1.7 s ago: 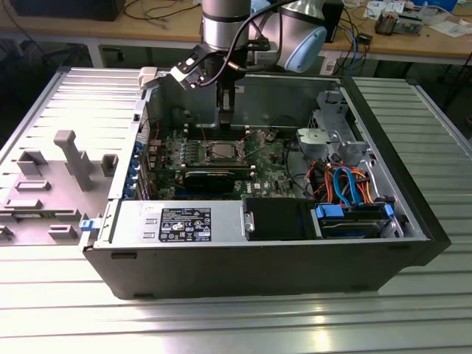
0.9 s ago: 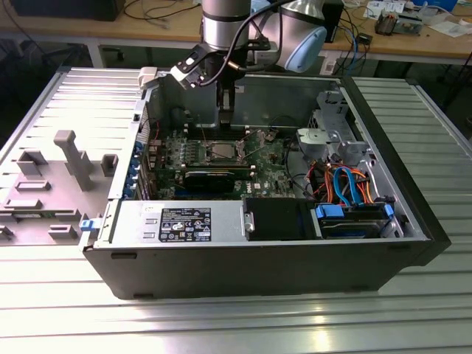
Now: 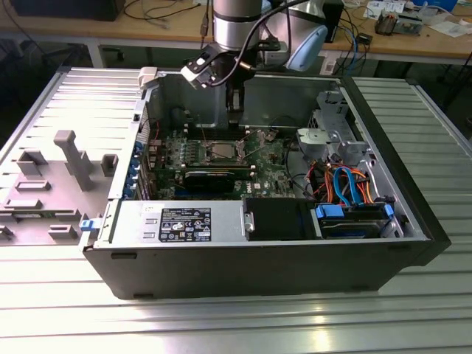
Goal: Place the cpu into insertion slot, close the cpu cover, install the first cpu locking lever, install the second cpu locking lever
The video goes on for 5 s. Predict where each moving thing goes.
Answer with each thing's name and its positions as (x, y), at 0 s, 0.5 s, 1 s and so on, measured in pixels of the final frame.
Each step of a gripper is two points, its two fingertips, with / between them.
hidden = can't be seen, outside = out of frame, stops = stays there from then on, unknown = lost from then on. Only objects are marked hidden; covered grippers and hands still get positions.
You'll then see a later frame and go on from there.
gripper: (232, 129)/(232, 129) (241, 130)/(241, 129) (250, 130)/(250, 130) (259, 130)/(259, 130) (266, 130)/(266, 130) (271, 130)/(271, 130) (273, 130)/(273, 130) (273, 132)/(273, 132) (272, 134)/(272, 134) (272, 136)/(272, 136) (271, 138)/(271, 138)

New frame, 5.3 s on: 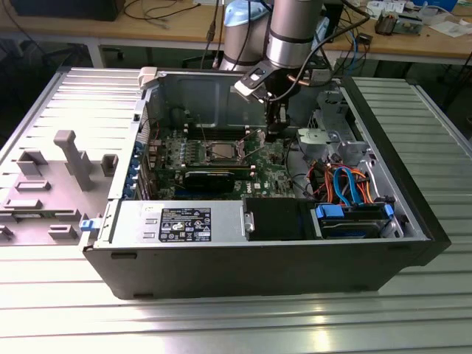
gripper: (270, 139)/(270, 139) (269, 139)/(269, 139) (268, 139)/(268, 139) (265, 139)/(265, 139) (263, 139)/(263, 139) (261, 139)/(261, 139) (260, 139)/(260, 139) (259, 139)/(259, 139) stops

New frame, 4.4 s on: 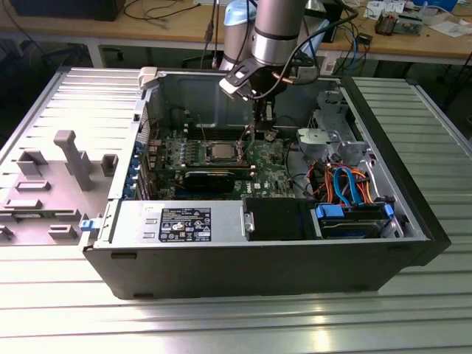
metal CPU socket cover: (246, 141) (245, 140) (244, 140) (243, 140) (241, 140) (234, 144) (223, 150) stops
gripper: (258, 138)/(258, 138) (257, 138)/(257, 138) (256, 138)/(256, 138) (252, 138)/(252, 138) (248, 138)/(248, 138) (246, 138)/(246, 137) (242, 138)/(242, 137) (234, 138)/(233, 137) (223, 137)/(223, 137) (217, 139)/(217, 139) (216, 141)/(216, 141)

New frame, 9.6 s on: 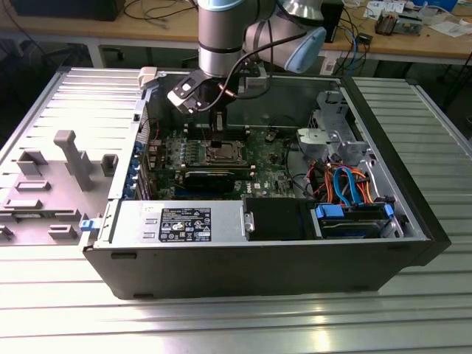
gripper: (216, 146)/(216, 146) (222, 145)/(222, 145) (224, 145)/(224, 145) (224, 145)/(224, 145) (224, 145)/(224, 145) (224, 144)/(224, 144) stops

